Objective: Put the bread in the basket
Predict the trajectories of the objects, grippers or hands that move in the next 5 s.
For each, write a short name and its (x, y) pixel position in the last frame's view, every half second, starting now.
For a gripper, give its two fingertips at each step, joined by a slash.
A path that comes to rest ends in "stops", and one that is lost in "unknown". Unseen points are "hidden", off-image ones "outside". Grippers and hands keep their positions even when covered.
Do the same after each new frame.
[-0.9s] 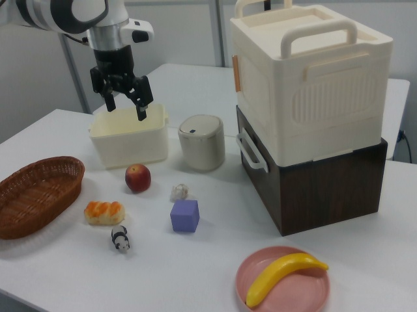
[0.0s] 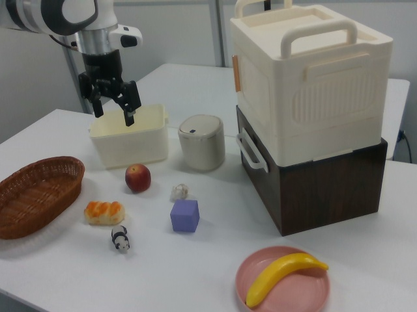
toy bread roll: (104, 213) (104, 213) (104, 213) (104, 213) (104, 213) (104, 213) (104, 213) (104, 213) (104, 213) (103, 210) (97, 194)
gripper: (131, 125)/(103, 118) (123, 130)/(97, 122) (118, 137)/(83, 146) (120, 151)/(95, 168) (106, 159)/(85, 177) (107, 172)/(88, 191) (112, 183)/(94, 202) (108, 190)/(89, 208) (109, 196)/(90, 213) (113, 206)/(96, 222) (111, 211)/(107, 215)

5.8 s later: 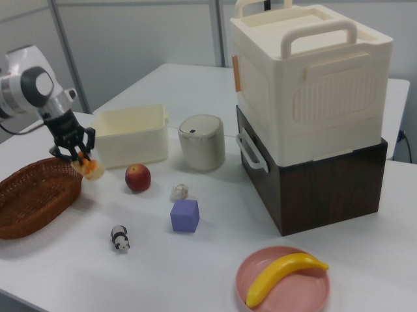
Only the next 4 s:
toy bread roll: (87, 166) (62, 168) (37, 170) (38, 184) (42, 198) stops
gripper: (93, 168)/(88, 171) (52, 160)/(46, 163) (40, 168)/(30, 174) (50, 164)/(22, 179) (71, 146)/(41, 161) (120, 123)/(90, 133) (141, 122)/(113, 117) (133, 120)/(112, 111) (131, 125)/(105, 117)

